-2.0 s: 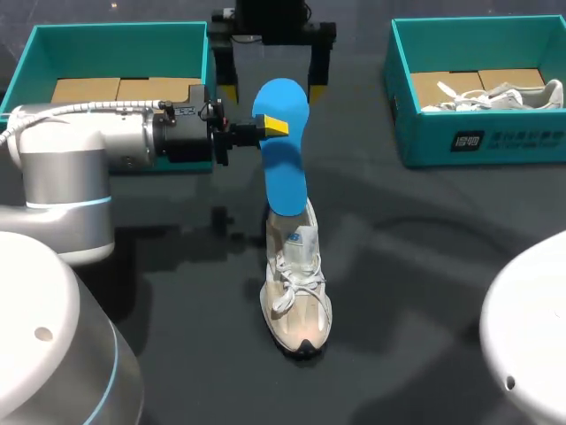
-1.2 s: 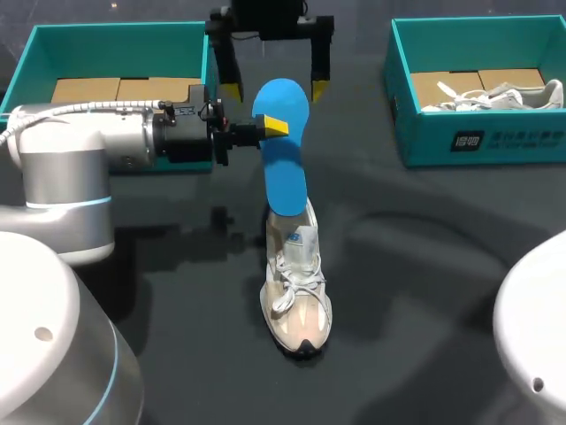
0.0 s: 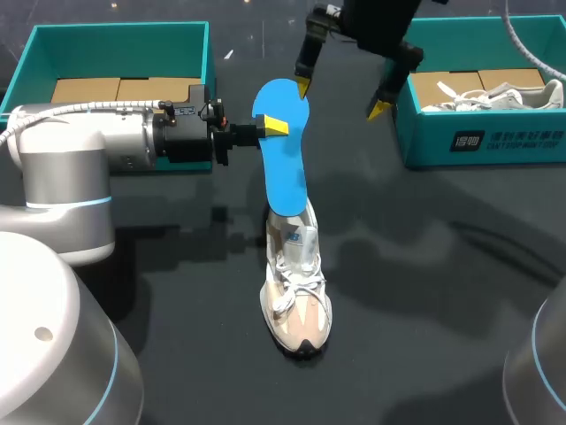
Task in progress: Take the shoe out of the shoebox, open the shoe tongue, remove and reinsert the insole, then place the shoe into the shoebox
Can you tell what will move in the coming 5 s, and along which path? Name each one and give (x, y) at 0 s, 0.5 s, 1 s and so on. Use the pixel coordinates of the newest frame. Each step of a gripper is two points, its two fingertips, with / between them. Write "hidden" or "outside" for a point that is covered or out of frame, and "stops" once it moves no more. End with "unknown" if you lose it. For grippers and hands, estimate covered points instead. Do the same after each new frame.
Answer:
blue and black insole: (282, 144) (282, 144) (282, 144) (282, 144) (281, 143) (278, 140) (271, 136) (252, 123) (256, 87) (261, 83) (265, 80)
robot's left gripper: (287, 132)/(287, 130) (287, 132)/(287, 130) (287, 132)/(287, 130) (287, 132)/(287, 130) (287, 132)/(287, 130) (288, 129)/(288, 127) (273, 131)/(273, 130) (257, 123)/(257, 123) (262, 99)/(262, 100) (273, 103)/(273, 105) (271, 96)/(271, 98)
robot's right gripper: (303, 99)/(362, 117) (320, 108)/(372, 135) (333, 115)/(374, 150) (340, 125)/(369, 164) (348, 130)/(363, 173) (348, 135)/(359, 178) stops

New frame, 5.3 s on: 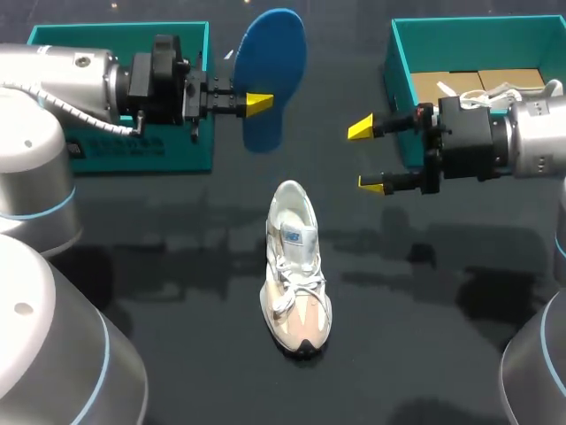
blue and black insole: (268, 78) (271, 91) (274, 104) (277, 119) (284, 131) (295, 135) (302, 131) (303, 129) (304, 130) (304, 131) (319, 130)
robot's left gripper: (272, 98)/(272, 100) (277, 109)/(277, 112) (277, 111)/(276, 114) (282, 118)/(281, 121) (286, 125)/(286, 128) (299, 128)/(298, 131) (304, 125)/(304, 127) (306, 123)/(306, 125) (305, 124)/(305, 126) (307, 125)/(307, 128) (290, 114)/(287, 148)
robot's right gripper: (348, 137)/(357, 179) (348, 137)/(357, 179) (348, 137)/(358, 179) (347, 136)/(357, 179) (339, 127)/(347, 168) (321, 130)/(328, 166) (309, 142)/(313, 162) (302, 142)/(306, 160) (300, 144)/(302, 154) (300, 147)/(300, 149) (316, 143)/(317, 146)

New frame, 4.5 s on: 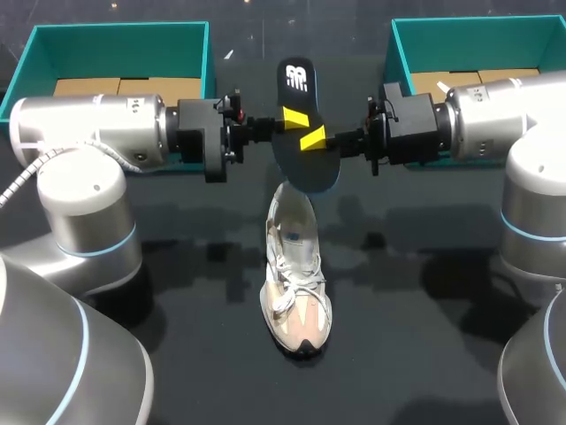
blue and black insole: (304, 131) (319, 130) (327, 129) (328, 119) (330, 112) (332, 110) (330, 114) (323, 118) (316, 122) (312, 124) (302, 129)
robot's left gripper: (307, 125)/(307, 128) (290, 114)/(287, 148) (275, 111)/(270, 160) (262, 109)/(254, 166) (259, 109)/(246, 165) (255, 122)/(241, 175) (249, 141)/(240, 187) (249, 154)/(245, 197) (247, 182)/(242, 221) (253, 190)/(247, 228) (254, 198)/(248, 235)
robot's right gripper: (300, 147)/(300, 149) (316, 143)/(317, 146) (323, 143)/(323, 145) (324, 135)/(324, 137) (326, 133)/(326, 134) (326, 142)/(326, 143) (323, 145)/(323, 146) (317, 148)/(317, 149) (308, 156)/(309, 156) (305, 158)/(305, 158) (298, 161)/(298, 161)

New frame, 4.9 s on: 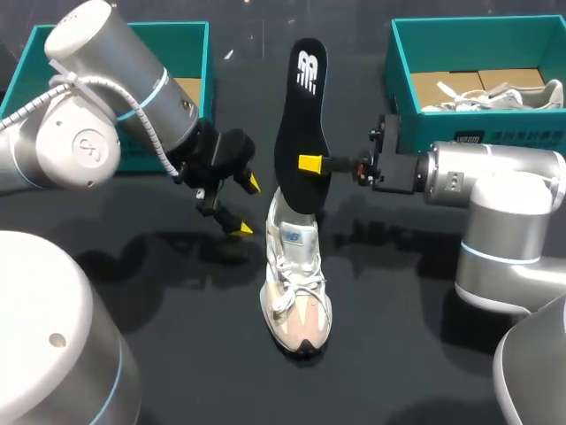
blue and black insole: (303, 128) (299, 130) (293, 132) (290, 137) (292, 143) (294, 150) (292, 157) (291, 167) (290, 177) (289, 186) (287, 186)
robot's left gripper: (254, 196)/(248, 233) (259, 202)/(253, 239) (260, 203)/(255, 240) stops
robot's right gripper: (299, 163)/(299, 162) (297, 162)/(298, 161) (286, 163)/(286, 162) (284, 169)/(284, 169) (285, 175)/(285, 174) (288, 181)/(288, 180) (286, 188)/(286, 187) (284, 199)/(284, 198) (285, 211)/(284, 210) (285, 223)/(285, 222) (284, 221)/(284, 220)

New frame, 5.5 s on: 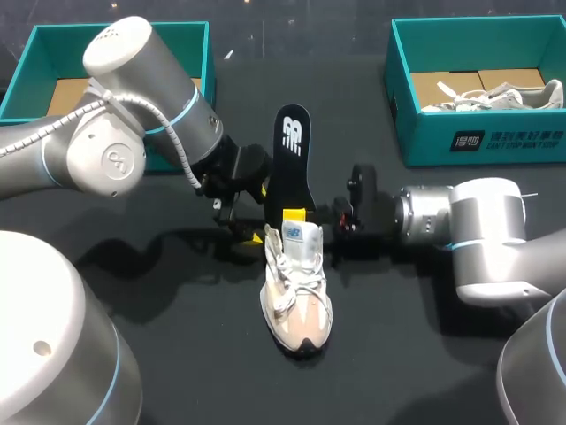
blue and black insole: (291, 184) (292, 184) (293, 188) (294, 194) (294, 214) (295, 214) (296, 215) (296, 224) (295, 234) (297, 236) (295, 250)
robot's right gripper: (282, 216)/(282, 214) (283, 204)/(283, 201) (282, 190)/(282, 187) (283, 197)/(283, 196) (284, 220)/(284, 219) (282, 204)/(282, 201) (283, 189)/(283, 189) (281, 215)/(281, 214) (278, 216)/(278, 211) (285, 196)/(285, 192) (277, 209)/(277, 208)

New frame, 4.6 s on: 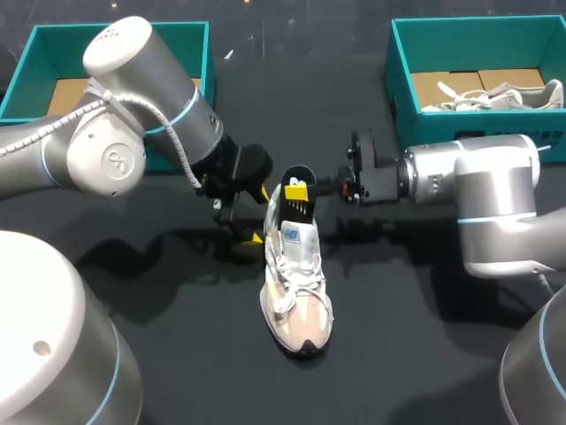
blue and black insole: (297, 236) (294, 253) (294, 255) (295, 254) (295, 262) stops
robot's left gripper: (263, 206)/(258, 243) (263, 206)/(258, 243) (263, 206)/(258, 243) (263, 206)/(258, 243) (263, 206)/(258, 243) (265, 204)/(258, 241) (256, 190)/(248, 228) (231, 182)/(222, 220) (204, 170)/(193, 208) (183, 154)/(168, 192) (168, 143)/(146, 180)
robot's right gripper: (284, 193)/(284, 192) (277, 216)/(277, 215) (275, 220)/(276, 215) (280, 199)/(280, 196) (276, 219)/(276, 218) (282, 209)/(283, 205) (309, 203)/(311, 201) (340, 201)/(345, 200) (355, 192)/(362, 192) (356, 181)/(360, 181) (332, 181)/(332, 181)

